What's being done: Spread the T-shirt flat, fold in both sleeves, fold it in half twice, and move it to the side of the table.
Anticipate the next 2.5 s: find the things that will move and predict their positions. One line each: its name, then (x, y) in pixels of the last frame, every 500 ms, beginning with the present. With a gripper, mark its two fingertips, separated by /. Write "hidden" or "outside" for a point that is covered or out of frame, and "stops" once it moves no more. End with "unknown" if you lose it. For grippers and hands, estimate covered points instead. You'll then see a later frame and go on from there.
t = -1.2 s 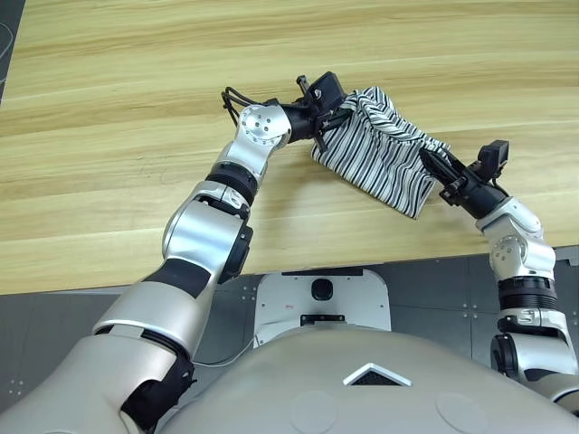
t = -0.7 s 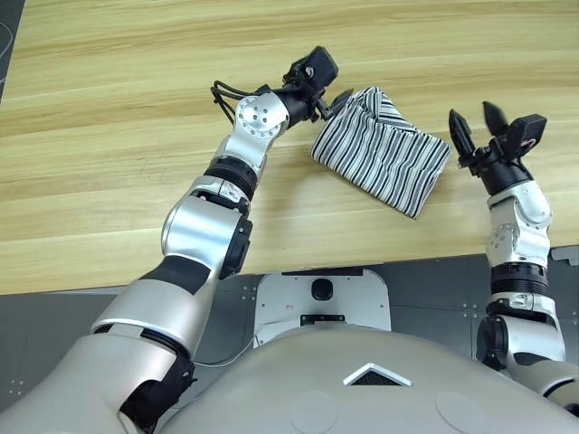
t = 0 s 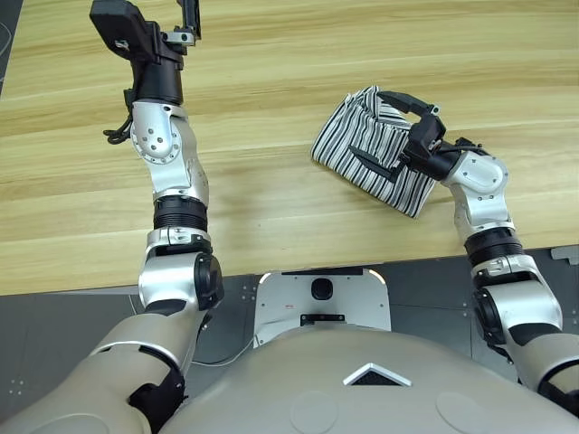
black and white striped T-shirt: (381, 152) (383, 152) (458, 125) (482, 120) stops
left gripper: (122, 0)/(190, 0) (95, 0)/(166, 0) (69, 0)/(141, 0) (48, 8)/(120, 4) (33, 27)/(100, 13) (107, 98)/(155, 88)
right gripper: (349, 146)/(377, 93) (356, 146)/(383, 114) (449, 105)/(482, 96) (529, 61)/(574, 54) (482, 52)/(561, 36) (443, 114)/(500, 100)

